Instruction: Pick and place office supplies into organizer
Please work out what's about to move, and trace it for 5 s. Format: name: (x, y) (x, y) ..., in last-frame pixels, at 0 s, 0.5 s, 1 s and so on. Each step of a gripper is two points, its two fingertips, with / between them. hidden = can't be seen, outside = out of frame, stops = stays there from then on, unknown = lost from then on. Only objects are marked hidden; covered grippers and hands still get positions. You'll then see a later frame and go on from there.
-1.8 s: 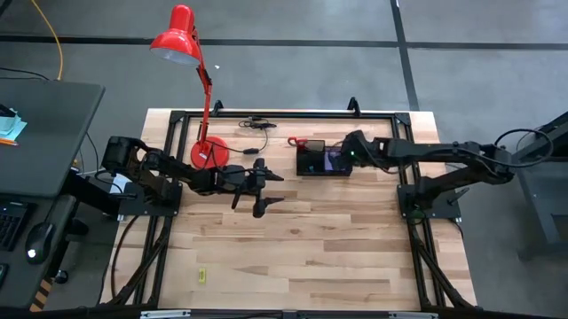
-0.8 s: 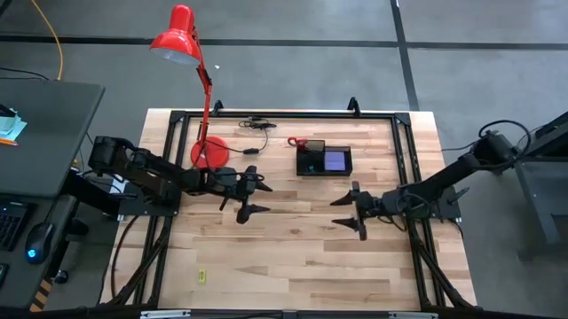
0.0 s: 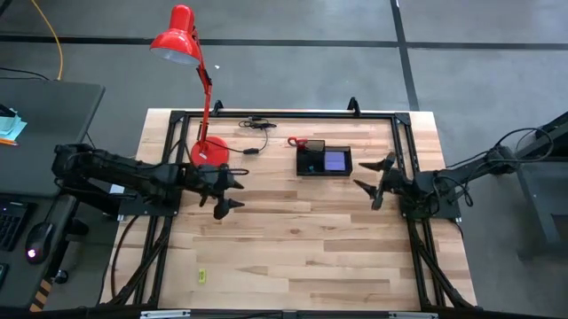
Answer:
robot's left gripper: (244, 189)/(244, 205) (234, 221)/(226, 237) (225, 247)/(209, 259) (215, 260)/(196, 268) (208, 268)/(190, 271) (210, 272)/(191, 276) (210, 275)/(191, 279) (208, 277)/(196, 280) (206, 278)/(198, 280) (207, 279)/(202, 280) (214, 277)/(210, 278)

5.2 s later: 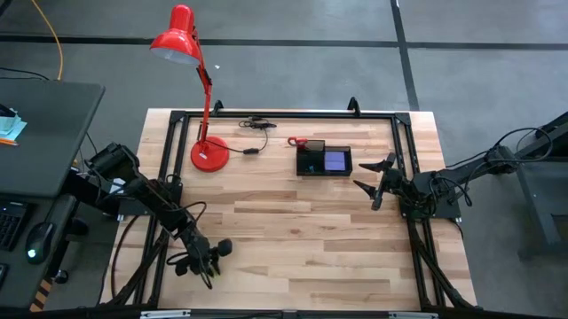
yellow eraser: (212, 271) (234, 261) (244, 249) (252, 235) (259, 215) (271, 194) (281, 185) (287, 186) (292, 183) (298, 178) hidden
robot's left gripper: (217, 275)/(214, 277) (237, 262)/(235, 265) (249, 246)/(248, 250) (252, 235)/(252, 240) (259, 211)/(260, 215) (269, 195)/(270, 198) (281, 184)/(282, 187) (290, 186)/(291, 189) (291, 182)/(292, 185) (297, 174)/(298, 178) (308, 174)/(308, 177)

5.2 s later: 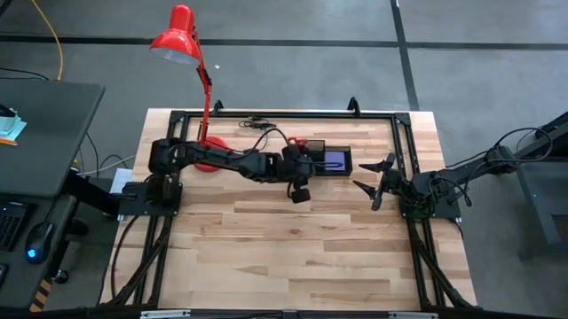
robot's left gripper: (309, 171)/(310, 174) (309, 166)/(310, 170) (309, 165)/(309, 168) (310, 164)/(311, 173) (309, 173)/(309, 185) (309, 177)/(308, 189) (312, 184)/(309, 195) (316, 180)/(313, 190) (312, 175)/(309, 186) (312, 175)/(311, 186) (307, 175)/(307, 186)

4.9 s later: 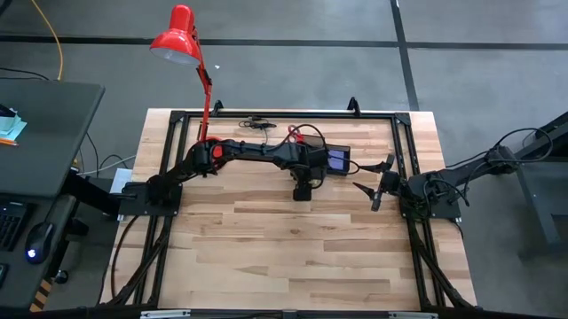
robot's left gripper: (307, 176)/(306, 186) (305, 180)/(308, 190) (309, 190)/(316, 198) (301, 180)/(308, 189) (300, 178)/(307, 185) (298, 179)/(305, 187) (314, 186)/(322, 194) (315, 182)/(324, 190) (303, 194)/(313, 200) (295, 191)/(305, 197) (296, 181)/(304, 187)

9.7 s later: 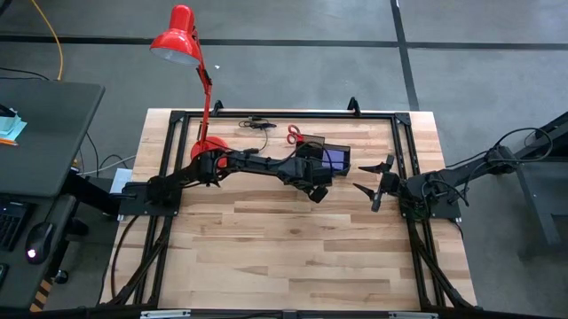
robot's left gripper: (303, 183)/(305, 185) (305, 187)/(307, 189) (307, 176)/(310, 178) (304, 163)/(306, 165) (306, 160)/(309, 162) (313, 156)/(315, 158) (310, 156)/(312, 159) (301, 158)/(310, 172) (323, 172)/(327, 192) (343, 189)/(346, 210) (322, 186)/(325, 206)

